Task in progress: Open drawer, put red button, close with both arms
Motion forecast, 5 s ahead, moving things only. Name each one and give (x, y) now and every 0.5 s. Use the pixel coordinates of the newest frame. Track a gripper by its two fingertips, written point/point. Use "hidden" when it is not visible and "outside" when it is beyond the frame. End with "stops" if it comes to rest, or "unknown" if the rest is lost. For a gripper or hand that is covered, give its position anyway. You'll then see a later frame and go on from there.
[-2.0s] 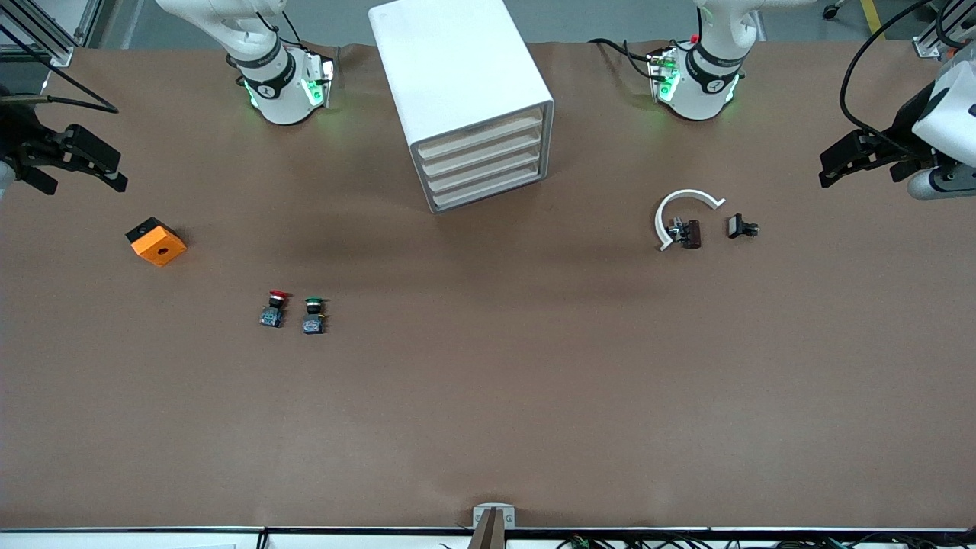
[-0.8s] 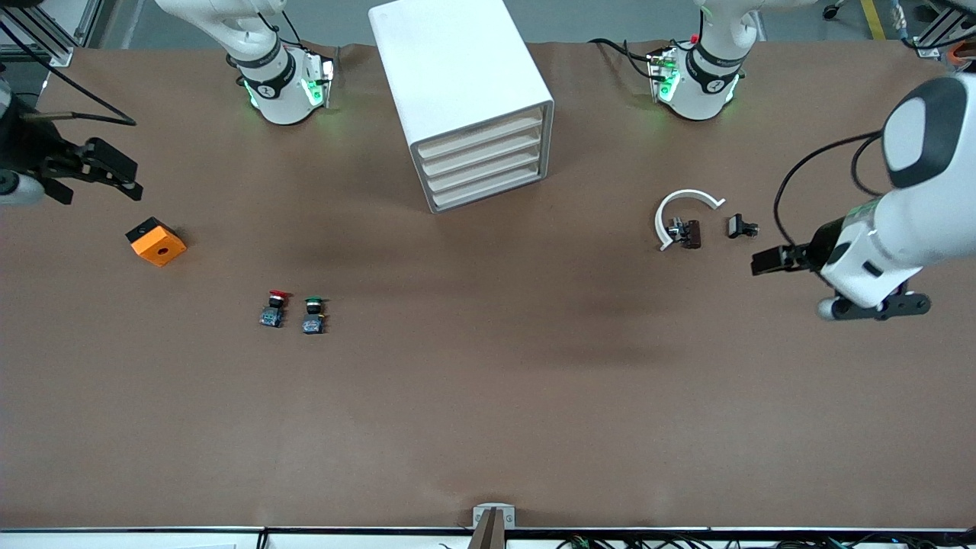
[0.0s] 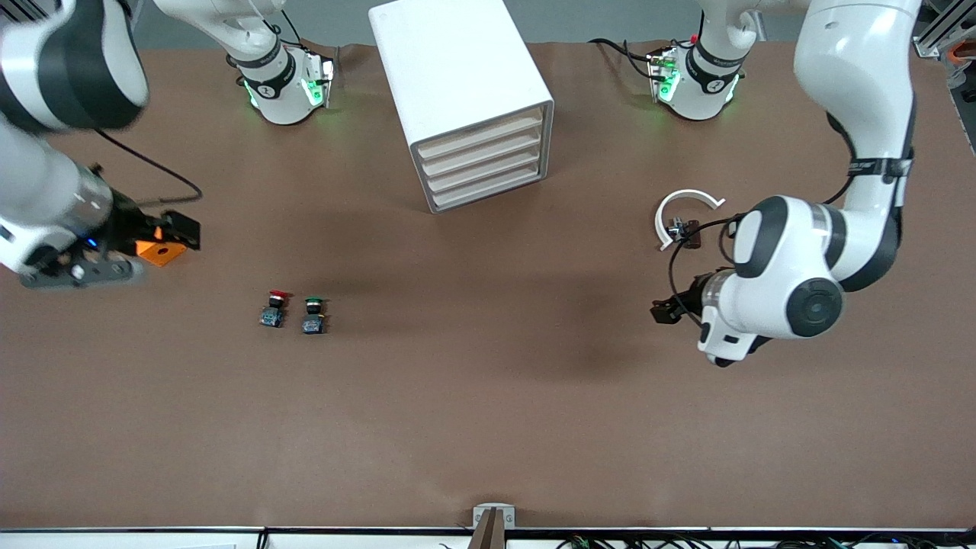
red push button: (273, 308) (273, 308) (273, 308) (273, 308) (273, 308) (273, 308) (273, 308) (267, 312) (250, 282) (245, 270) (246, 268)
robot's left gripper: (656, 303)/(693, 279) (607, 301)/(632, 265) (601, 302)/(612, 260) (603, 304)/(607, 260) (572, 259)/(569, 218) (558, 236)/(550, 199) (527, 217)/(517, 185) (514, 205)/(504, 174) (499, 189)/(491, 157) (488, 176)/(481, 145) (484, 166)/(480, 147)
robot's right gripper: (141, 253)/(199, 247) (199, 315)/(247, 309) (226, 327)/(269, 323) (241, 322)/(281, 320) (246, 318)/(285, 317) (254, 319)/(285, 319) (262, 320)/(279, 320) (254, 323)/(272, 323) (234, 294)/(255, 293) (232, 285)/(255, 284) (231, 285)/(254, 284)

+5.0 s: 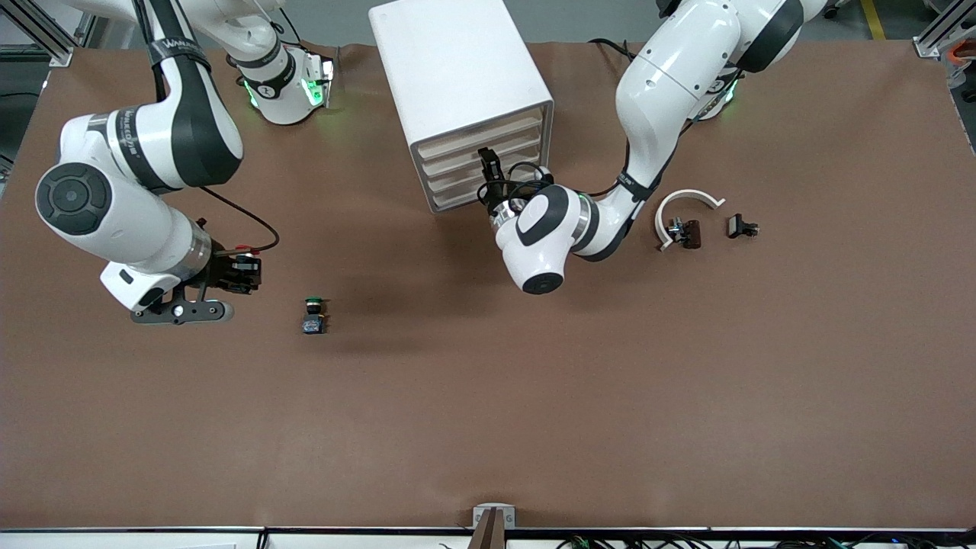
red push button: (246, 268) (261, 263) (330, 222) (414, 185) (471, 171) (498, 179) (503, 197) (501, 205) stops
white drawer: (471, 119) (472, 120) (476, 132) (487, 158) (493, 174) stops
robot's left gripper: (484, 166)/(480, 147) (480, 157)/(479, 153) (490, 174)/(489, 169) (505, 203)/(504, 198) (516, 224)/(515, 220) (528, 244)/(523, 226) (556, 284)/(556, 246) (601, 307)/(607, 265) (647, 320)/(661, 275) (695, 326)/(723, 284) (700, 317)/(743, 288)
robot's right gripper: (231, 285)/(254, 284) (240, 283)/(263, 282) (312, 237)/(335, 241) (392, 193)/(413, 201) (448, 170)/(465, 183) (480, 182)/(494, 196) (486, 197)/(499, 211) (482, 203)/(494, 217) (483, 205)/(494, 219) (475, 196)/(502, 228) (450, 163)/(482, 200)

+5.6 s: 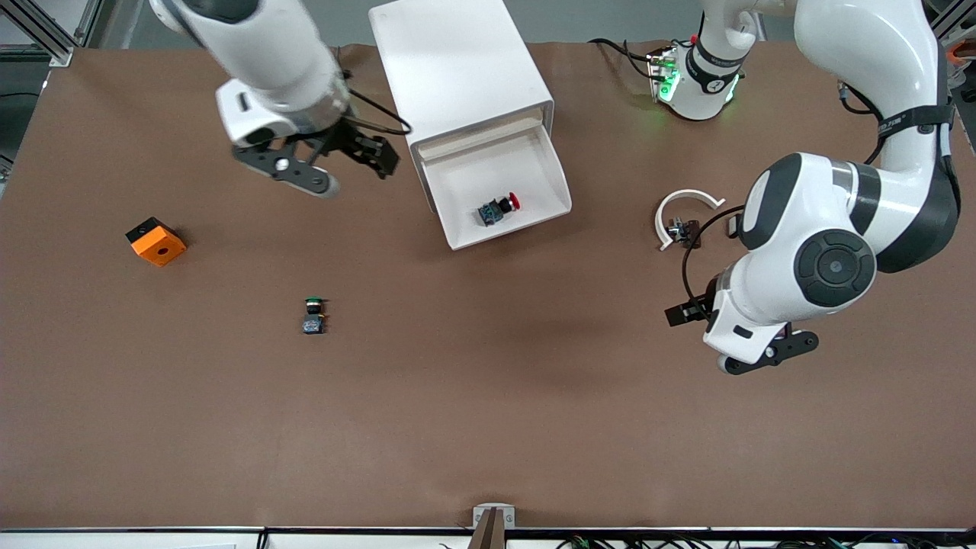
red push button: (497, 209) (497, 209) (497, 209) (497, 209) (497, 209) hidden hidden hidden hidden hidden (473, 149)
white drawer: (494, 180) (494, 180) (494, 180) (494, 180) (494, 180) (492, 176) (485, 158) (477, 135) (471, 119) stops
robot's left gripper: (679, 314)/(729, 298) (692, 308)/(748, 300) (678, 291)/(731, 289) (603, 288)/(650, 283) (529, 273)/(571, 266) (492, 249)/(533, 243) (475, 224)/(514, 213) (468, 193)/(505, 180) (465, 179)/(501, 164) (463, 176)/(499, 159) (480, 220)/(515, 198)
robot's right gripper: (326, 151)/(379, 171) (226, 176)/(287, 180) (144, 197)/(206, 193) (100, 199)/(163, 192) (86, 197)/(150, 191) (68, 197)/(132, 193) (66, 197)/(130, 193) (48, 195)/(116, 194) (34, 195)/(102, 196) (24, 194)/(91, 197) (43, 196)/(107, 196)

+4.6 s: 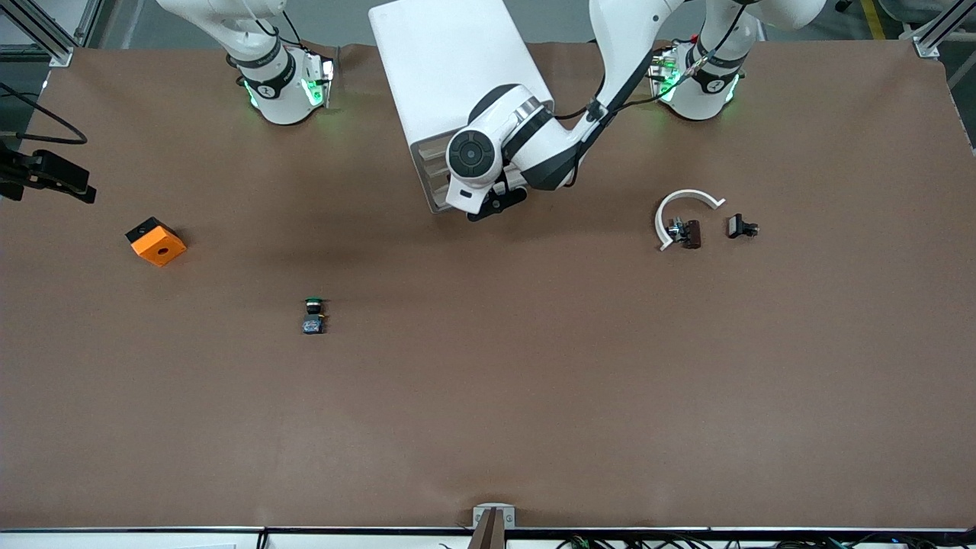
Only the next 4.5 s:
robot's left gripper: (464, 177)/(499, 160) (485, 228)/(520, 206) (558, 301)/(593, 272) (650, 335)/(689, 307) (730, 318)/(777, 295) (812, 262)/(871, 246) (825, 223)/(889, 211) (823, 196)/(888, 187) (809, 176)/(873, 168) (811, 192)/(874, 185)
robot's right gripper: (25, 194)/(92, 197) (44, 196)/(108, 196) (51, 197)/(114, 197) stops

